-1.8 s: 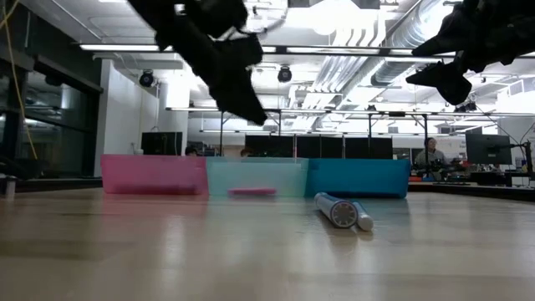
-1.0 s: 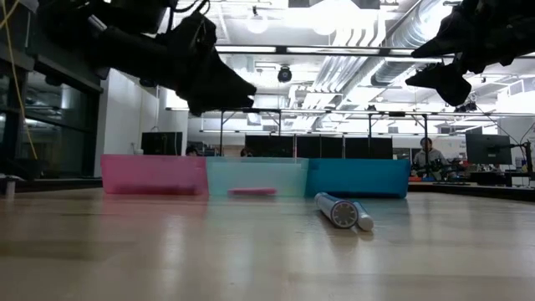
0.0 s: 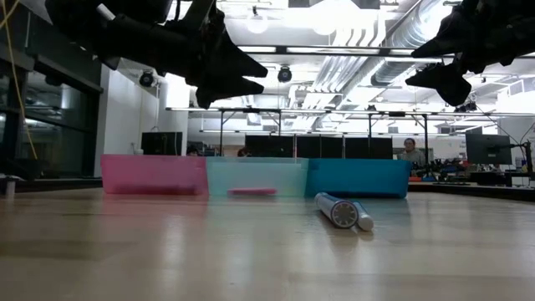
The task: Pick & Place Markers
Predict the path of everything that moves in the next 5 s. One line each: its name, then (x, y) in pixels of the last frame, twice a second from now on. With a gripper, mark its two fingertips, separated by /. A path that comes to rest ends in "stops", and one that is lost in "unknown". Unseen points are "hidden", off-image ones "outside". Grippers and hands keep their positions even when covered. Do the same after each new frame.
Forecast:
robot's right gripper: (411, 55)/(405, 80) (411, 55)/(405, 80) (413, 48)/(407, 76) (415, 42)/(407, 71) (394, 59)/(404, 84) (367, 81)/(390, 104) (347, 71)/(377, 98) (332, 53)/(365, 98) (314, 75)/(357, 95) (296, 139)/(347, 147) (288, 173)/(343, 179)

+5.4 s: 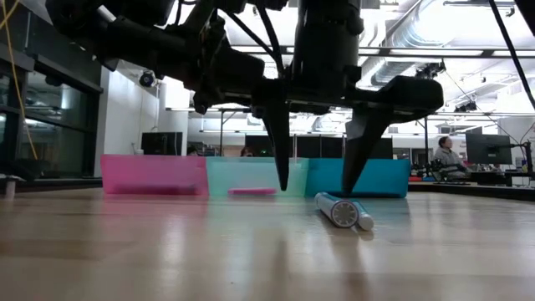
purple marker: (334, 209) (330, 209) (326, 209) (327, 209) (334, 210) (347, 209) (362, 190) (379, 157) (396, 125) (378, 80) (340, 20)
blue and white marker: (360, 215) (360, 215) (365, 215) (384, 214) (412, 214) (439, 214) (459, 213) (478, 212) (497, 211) (516, 211) (525, 211)
robot's left gripper: (262, 93)/(266, 77) (260, 97)/(265, 81) (259, 99)/(264, 84) (259, 99)/(264, 84) (259, 99)/(264, 84) (259, 99)/(264, 84) (259, 99)/(264, 84) (259, 99)/(264, 84) (259, 98)/(264, 83) (259, 99)/(264, 84) (269, 69)/(271, 45)
robot's right gripper: (286, 183)/(341, 188) (281, 199)/(337, 204) (301, 228)/(362, 232) (321, 231)/(380, 231) (342, 234)/(398, 230) (341, 234)/(380, 230) (350, 232)/(364, 231) (363, 236)/(375, 235) (388, 167)/(400, 167) (383, 90)/(391, 92) (336, 32)/(340, 35)

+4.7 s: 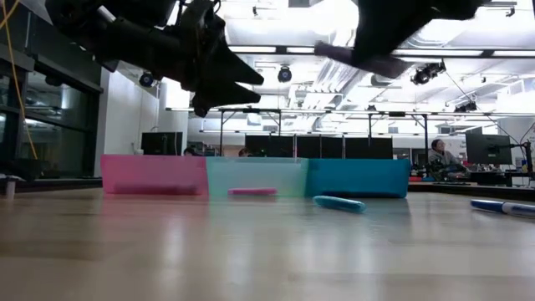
purple marker: (362, 59) (324, 7) (283, 7) (249, 7) (248, 4) (246, 5) (245, 6) (240, 16) (238, 39) (221, 86) (174, 135)
robot's left gripper: (260, 96)/(264, 80) (277, 43)/(279, 16) outside outside outside outside outside outside (283, 26)/(286, 21) (218, 97)/(220, 97) (182, 136)/(182, 138)
robot's right gripper: (359, 70)/(366, 72) (328, 11)/(333, 14) outside outside outside outside outside outside outside/(365, 10) (383, 14)/(402, 20) (390, 66)/(414, 68)

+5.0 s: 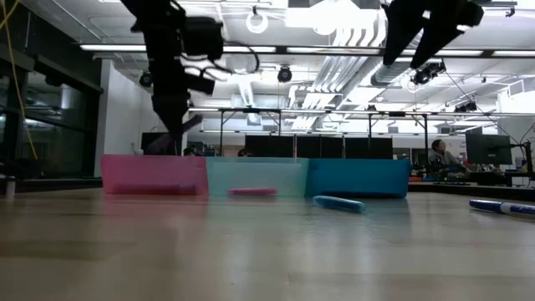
purple marker: (174, 135) (162, 174) (159, 186) stops
robot's left gripper: (182, 136)/(182, 138) (169, 168)/(167, 170) (174, 173)/(171, 176) (167, 170)/(162, 174) (188, 143)/(187, 145) (229, 88)/(231, 85) (236, 34)/(236, 23) (204, 34)/(204, 23) (163, 36)/(163, 25) (134, 50)/(132, 38) (132, 69)/(127, 57)
robot's right gripper: (390, 66)/(414, 68) (385, 79)/(412, 85) (383, 77)/(410, 85) (384, 78)/(412, 86) (384, 78)/(413, 86) (388, 77)/(415, 86) (384, 76)/(412, 85) (382, 75)/(411, 84) (381, 74)/(410, 85) (374, 70)/(405, 84) (333, 68)/(366, 92)

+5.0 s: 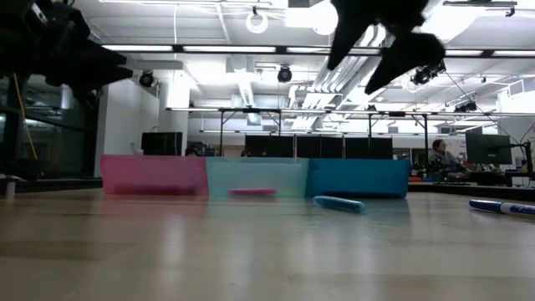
light blue highlighter: (339, 204) (339, 204) (339, 204) (339, 204) (339, 204) (339, 204) (339, 204) (336, 204) (332, 204) (319, 191) (306, 179)
robot's right gripper: (333, 68)/(366, 92) (290, 67)/(327, 95) (304, 102)/(346, 108) (297, 145)/(340, 144) (293, 177)/(338, 173) (308, 223)/(355, 219) (316, 227)/(353, 224) (329, 227)/(350, 225) (337, 226)/(345, 226) (335, 223)/(338, 223) (308, 182)/(311, 182)

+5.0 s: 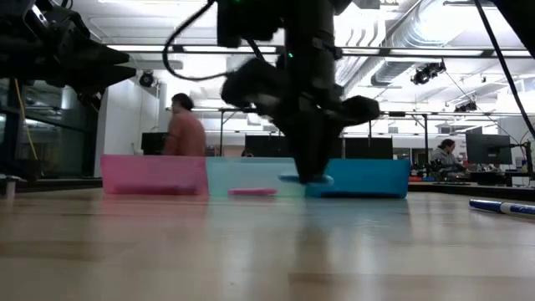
light blue highlighter: (306, 179) (275, 114) (268, 110) (271, 140) (267, 163) (263, 187) stops
robot's right gripper: (308, 182)/(311, 182) (282, 115)/(284, 116) (276, 111)/(277, 112) (274, 138)/(274, 139) (277, 162)/(277, 162) (275, 165)/(274, 165) (281, 160)/(291, 161) (288, 131)/(309, 136) (343, 119)/(365, 119) (412, 132)/(432, 127) (478, 163)/(521, 159)

